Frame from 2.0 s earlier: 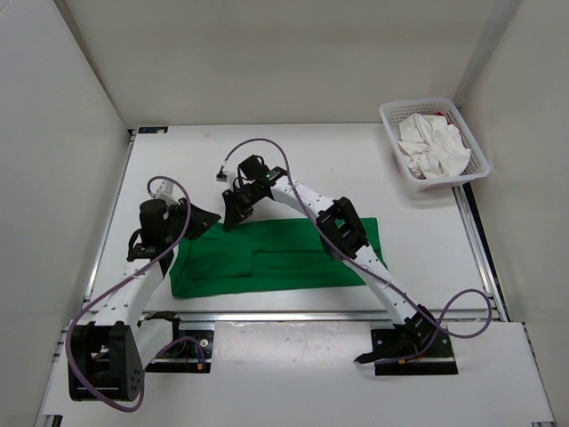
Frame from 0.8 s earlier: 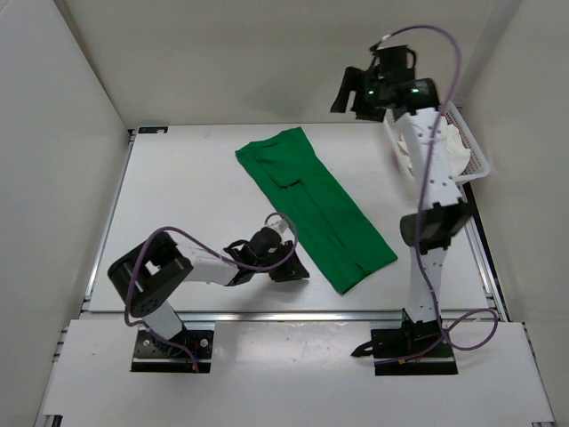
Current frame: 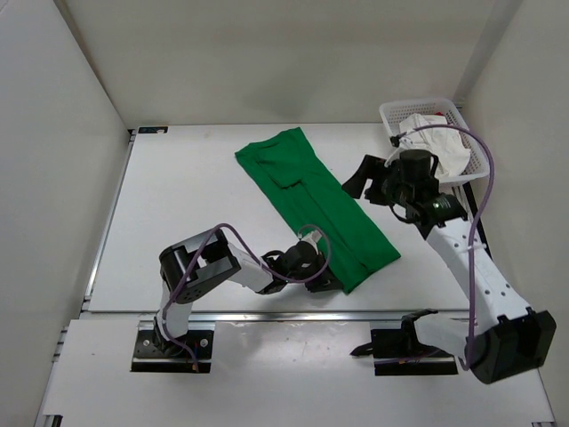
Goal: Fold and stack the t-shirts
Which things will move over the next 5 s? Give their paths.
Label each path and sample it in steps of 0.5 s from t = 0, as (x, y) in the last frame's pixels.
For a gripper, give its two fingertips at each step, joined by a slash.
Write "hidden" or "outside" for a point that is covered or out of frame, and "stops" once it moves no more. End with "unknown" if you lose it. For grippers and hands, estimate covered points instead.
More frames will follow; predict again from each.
green t-shirt: (317, 207) (289, 210) (287, 210) (285, 215) (286, 220) (289, 198) (289, 192) (288, 193) (282, 212) (280, 230) (279, 231)
robot's left gripper: (342, 285)/(342, 285) (257, 277)/(262, 276) (241, 282)/(253, 277) (256, 287)/(256, 287) (246, 297)/(246, 297) (253, 212)/(253, 212) (251, 201)/(257, 197) (266, 215)/(273, 211) (256, 259)/(260, 256) (231, 269)/(242, 265) (235, 277)/(243, 274)
robot's right gripper: (345, 186)/(364, 190) (331, 243)/(347, 247) (327, 284)/(335, 286) (322, 286)/(322, 286) (321, 289)/(321, 289) (325, 205)/(325, 205) (322, 194)/(327, 196) (318, 209)/(318, 209) (314, 260)/(314, 260) (323, 279)/(331, 280) (306, 287)/(312, 287)

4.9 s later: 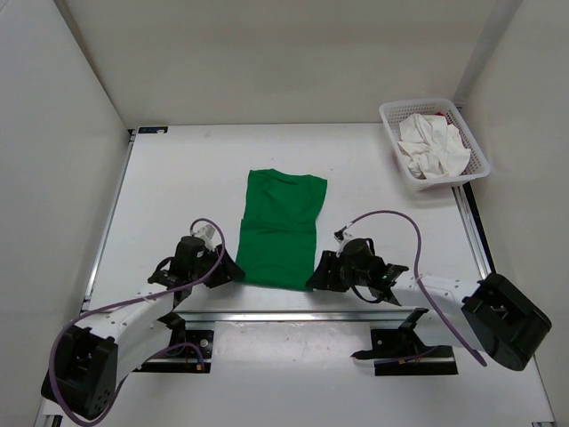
green t-shirt: (280, 230) (278, 232) (280, 223) (282, 215) (284, 210) (283, 210) (274, 219) (273, 221) (266, 219) (266, 219) (271, 216)
robot's left gripper: (233, 277)/(244, 273) (237, 289)/(237, 289) (254, 232)/(254, 232) (252, 185)/(252, 185) (237, 181)/(244, 175) (257, 229)/(262, 225) (251, 228)/(258, 223) (247, 207)/(252, 201) (230, 207)/(237, 198) (213, 230)/(227, 219) (245, 220)/(246, 219)
robot's right gripper: (307, 285)/(315, 286) (309, 299)/(309, 299) (323, 237)/(323, 237) (322, 182)/(322, 182) (320, 177)/(330, 181) (305, 238)/(305, 238) (309, 232)/(309, 232) (296, 193)/(296, 193) (305, 199)/(305, 199) (305, 212)/(309, 213) (306, 231)/(309, 231)

